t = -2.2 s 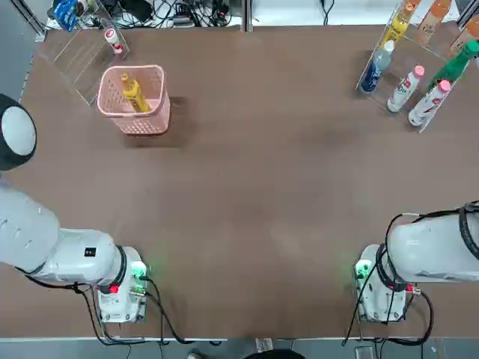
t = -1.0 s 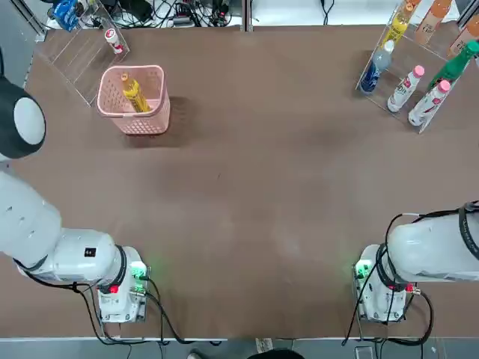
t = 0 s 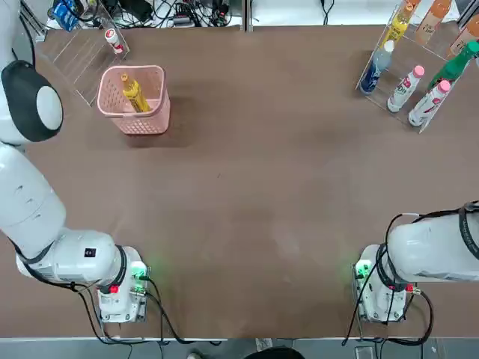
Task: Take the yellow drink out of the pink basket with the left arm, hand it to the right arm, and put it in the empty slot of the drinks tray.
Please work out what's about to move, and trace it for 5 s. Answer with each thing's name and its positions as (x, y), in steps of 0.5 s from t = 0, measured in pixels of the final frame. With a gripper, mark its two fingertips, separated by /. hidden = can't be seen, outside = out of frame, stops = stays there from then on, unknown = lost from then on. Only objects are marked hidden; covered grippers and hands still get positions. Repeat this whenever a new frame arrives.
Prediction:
left gripper: (81, 15)/(103, 11) (89, 23)/(112, 20) (98, 32)/(121, 28) (104, 41)/(128, 37) (107, 49)/(132, 45) (110, 54)/(134, 50) (113, 57)/(137, 53) (115, 60)/(138, 56) (119, 71)/(142, 67) (118, 77)/(141, 73) (116, 80)/(138, 75)

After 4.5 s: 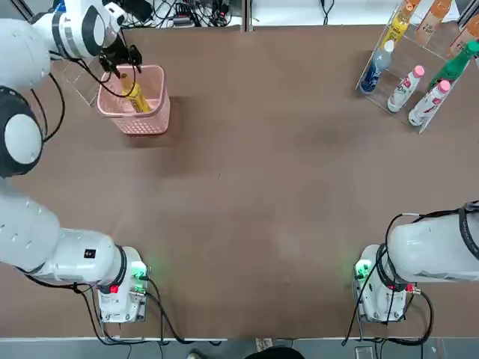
yellow drink bottle: (135, 95) (135, 95) (135, 95) (135, 95) (135, 95) (135, 95) (135, 95) (135, 95) (135, 95) (133, 83) (124, 58)
left gripper: (118, 77)/(141, 73) (116, 80)/(138, 75) (116, 82)/(136, 77) (118, 82)/(135, 78) (120, 82)/(133, 78) (121, 82)/(132, 79) (122, 82)/(131, 79) (122, 82)/(131, 79) (122, 81)/(131, 78) (117, 65)/(127, 62) (106, 37)/(117, 33)

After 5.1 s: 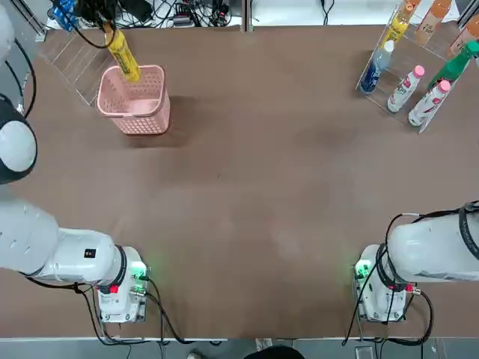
yellow drink bottle: (122, 53) (131, 43) (139, 33) (158, 39) (180, 49) (201, 60) (216, 74) (226, 81) (235, 87) (239, 91) (245, 96)
left gripper: (103, 31)/(115, 27) (111, 20)/(123, 16) (120, 10)/(132, 5) (142, 15)/(154, 11) (167, 24)/(179, 21) (191, 37)/(203, 35) (209, 52)/(220, 51) (220, 62)/(231, 60) (230, 69)/(240, 67) (235, 74)/(244, 73) (241, 81)/(250, 79)

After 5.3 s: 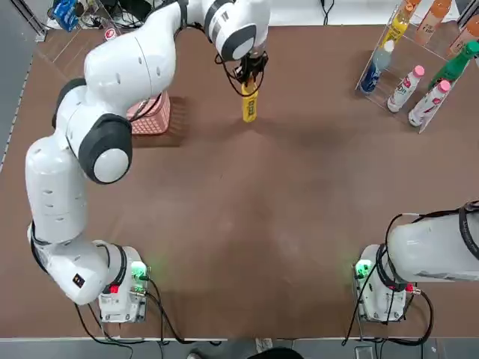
left gripper: (245, 84)/(254, 82) (248, 88)/(257, 86) (246, 90)/(259, 87) (242, 85)/(262, 79) (225, 62)/(250, 53) outside outside outside outside outside outside
right gripper: outside outside outside outside outside outside outside outside (293, 42)/(319, 30) (264, 70)/(285, 58) (253, 82)/(273, 70)

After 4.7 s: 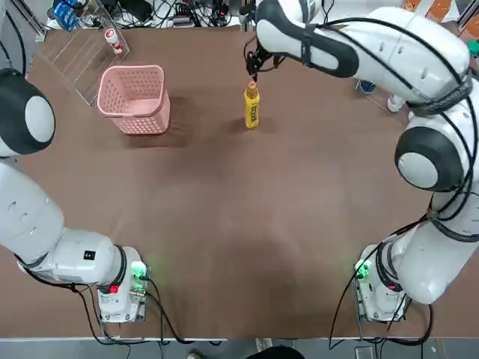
yellow drink bottle: (251, 106) (251, 106) (251, 106) (251, 106) (251, 106) (254, 100) (274, 79) (308, 51) (355, 40) (394, 36) (415, 29)
right gripper: (255, 80)/(275, 67) (252, 83)/(271, 72) (249, 87)/(267, 76) (246, 92)/(263, 82) (248, 94)/(258, 88) (252, 86)/(259, 82) (272, 62)/(280, 58) (308, 31)/(317, 27) (358, 14)/(370, 12) (403, 7)/(415, 7) outside

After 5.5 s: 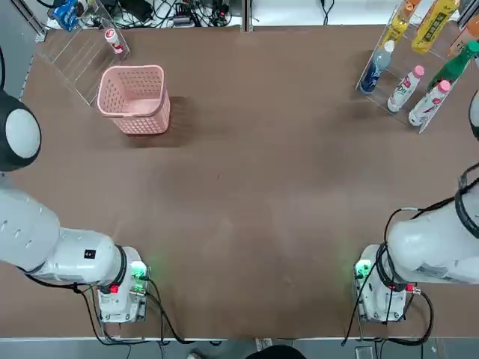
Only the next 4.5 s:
yellow drink bottle: (436, 22) (441, 24) (439, 28) (437, 29) (435, 30) (432, 33) (429, 36) (425, 40) (422, 44) (419, 47)
right gripper: outside outside (452, 2)/(463, 3) (449, 3)/(460, 4) (446, 4)/(457, 6) (443, 8)/(453, 9) (440, 11)/(450, 13) (436, 15)/(447, 17) (433, 20)/(443, 23) (429, 24)/(440, 28)

